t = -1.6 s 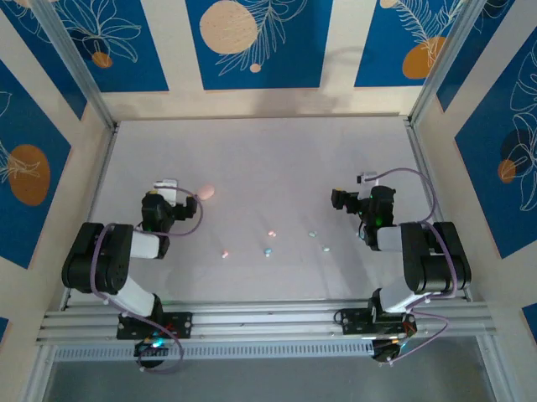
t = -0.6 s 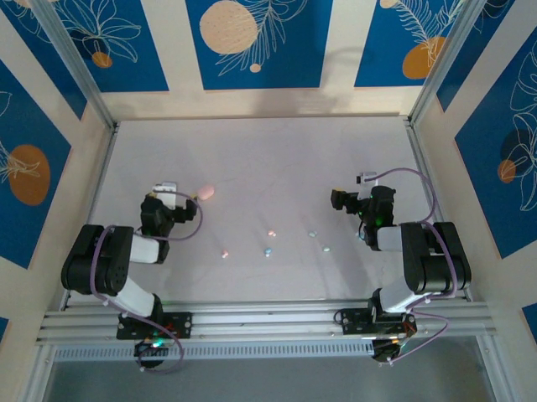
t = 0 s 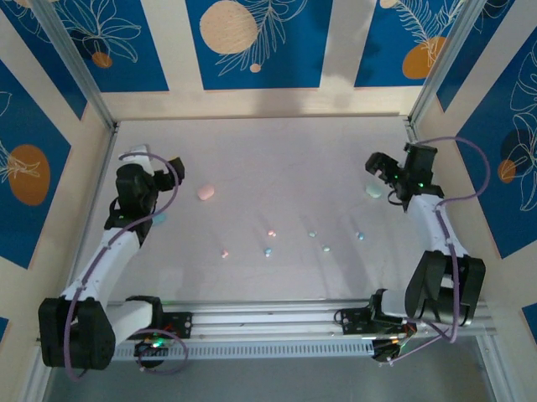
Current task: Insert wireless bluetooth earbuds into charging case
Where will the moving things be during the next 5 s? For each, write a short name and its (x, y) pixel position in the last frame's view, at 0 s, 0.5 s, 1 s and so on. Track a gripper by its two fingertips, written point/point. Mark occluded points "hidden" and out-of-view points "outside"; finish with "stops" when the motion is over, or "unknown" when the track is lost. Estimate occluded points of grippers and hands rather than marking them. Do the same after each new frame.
mint green charging case: (373, 191) (373, 191) (373, 191) (367, 188) (357, 184) (356, 181) (355, 183) (346, 191) (336, 199) stops
robot's left gripper: (143, 167)/(173, 159) (180, 192)/(203, 186) (193, 201)/(217, 198) (194, 201)/(218, 199) (194, 202)/(219, 199) (194, 201)/(219, 199) (196, 202)/(221, 200) stops
robot's right gripper: (384, 160)/(409, 176) (380, 175)/(400, 191) (373, 174)/(391, 187) (358, 181)/(377, 192) (341, 182)/(360, 191) (360, 161)/(378, 171) (350, 163)/(366, 171) (345, 176)/(360, 185) (336, 188)/(353, 196) (332, 192)/(351, 194) (332, 197)/(348, 195)

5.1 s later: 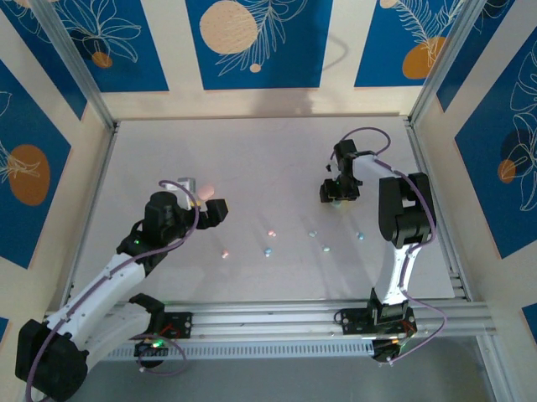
mint green charging case: (336, 199) (316, 195) (296, 190) (280, 186) (281, 184) (284, 184) (287, 181) (288, 181) (285, 180) (282, 183) (283, 187)
robot's left gripper: (199, 203)/(224, 201) (202, 200)/(225, 198) (238, 181)/(255, 183) (267, 187)/(280, 190) (273, 185)/(281, 187) (276, 185)/(280, 185) (279, 180)/(281, 179) (281, 179)/(284, 177) (279, 177)/(289, 178) (280, 180)/(286, 195) (281, 184)/(285, 199)
robot's right gripper: (333, 198)/(348, 196) (332, 197)/(342, 195) (289, 181)/(296, 172) (278, 185)/(285, 174) (278, 187)/(284, 175) (282, 189)/(291, 172) (289, 183)/(299, 167) (293, 181)/(300, 168) (291, 176)/(296, 166) (288, 186)/(288, 177) (288, 189)/(288, 179)

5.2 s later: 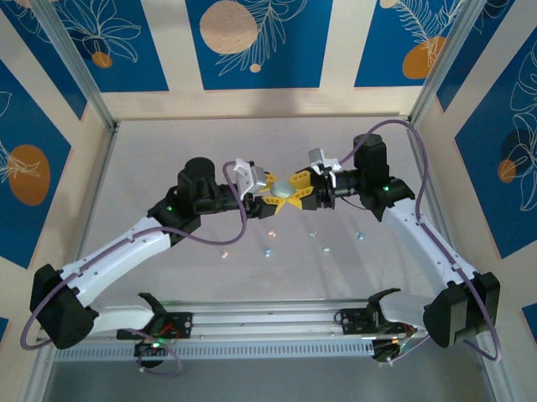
robot's left gripper: (281, 185)/(285, 200) (281, 186)/(285, 200) (282, 185)/(286, 200) (282, 186)/(286, 201) (283, 186)/(286, 200) (283, 187)/(286, 198) (284, 186)/(287, 196) (287, 192)/(289, 201) (289, 191)/(291, 200) (289, 190)/(291, 202) (290, 189)/(294, 206)
robot's right gripper: (288, 189)/(289, 179) (288, 189)/(288, 179) (288, 187)/(289, 176) (288, 188)/(290, 177) (289, 188)/(290, 178) (289, 188)/(290, 178) (291, 186)/(293, 172) (291, 174)/(294, 164) (289, 172)/(290, 168) stops

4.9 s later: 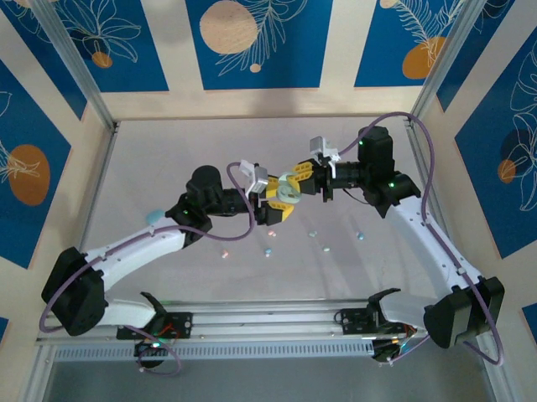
mint green charging case: (289, 189) (286, 189) (286, 189) (286, 189) (284, 188) (279, 188) (274, 188) stops
robot's left gripper: (290, 189)/(294, 206) (291, 190)/(294, 204) (291, 191)/(294, 203) (292, 192)/(294, 202) (289, 191)/(292, 201) (280, 192)/(284, 202) (277, 190)/(282, 200) stops
robot's right gripper: (290, 172)/(290, 169) (289, 173)/(289, 170) (289, 173)/(290, 170) (289, 172)/(290, 169) (291, 171)/(300, 156) (349, 168)/(360, 175) (326, 224)/(338, 232) (314, 213)/(326, 218) (310, 219)/(322, 223) (311, 224)/(323, 228) (314, 224)/(326, 226)

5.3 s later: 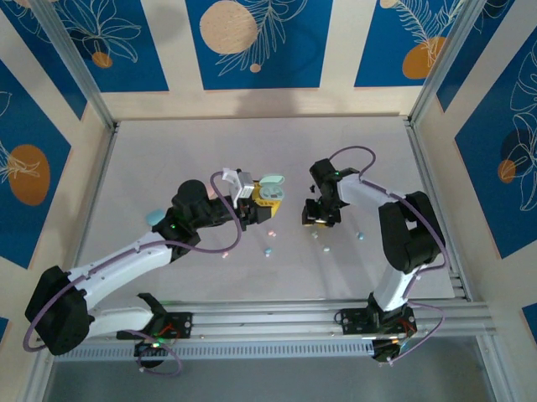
mint green earbud: (315, 234) (315, 234) (315, 234) (315, 234) (315, 235) (315, 235) (315, 235) (315, 236) (313, 235) (305, 216) (294, 188)
robot's right gripper: (314, 220)/(325, 221) (318, 226)/(327, 226) (317, 227)/(324, 227) (317, 226)/(323, 227) (317, 227)/(323, 228) (317, 228)/(324, 228) (317, 227)/(323, 226) (317, 229)/(324, 228) (318, 228)/(323, 228) (306, 198)/(309, 200) (293, 175)/(293, 178)

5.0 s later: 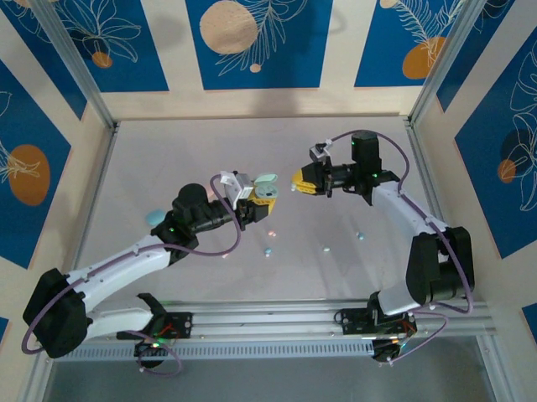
mint green earbud: (294, 188) (291, 183) (282, 182) (272, 185) (271, 186) (271, 186) (271, 186) (272, 185) (270, 185) (267, 185) (264, 184)
robot's left gripper: (268, 189)/(274, 198) (270, 189)/(276, 199) (276, 184)/(282, 194) (278, 182)/(284, 191) (278, 183)/(284, 192) (278, 183)/(284, 192) (278, 183)/(284, 192) (278, 181)/(284, 191) (272, 180)/(278, 189) stops
robot's right gripper: (293, 175)/(293, 178) (293, 164)/(294, 167) (281, 168)/(283, 170) (273, 174)/(276, 175) (272, 174)/(275, 175) (273, 175)/(277, 175) (275, 175)/(281, 176) (288, 169)/(298, 167) (343, 198)/(354, 207) (329, 233)/(341, 244) (327, 240)/(337, 249)

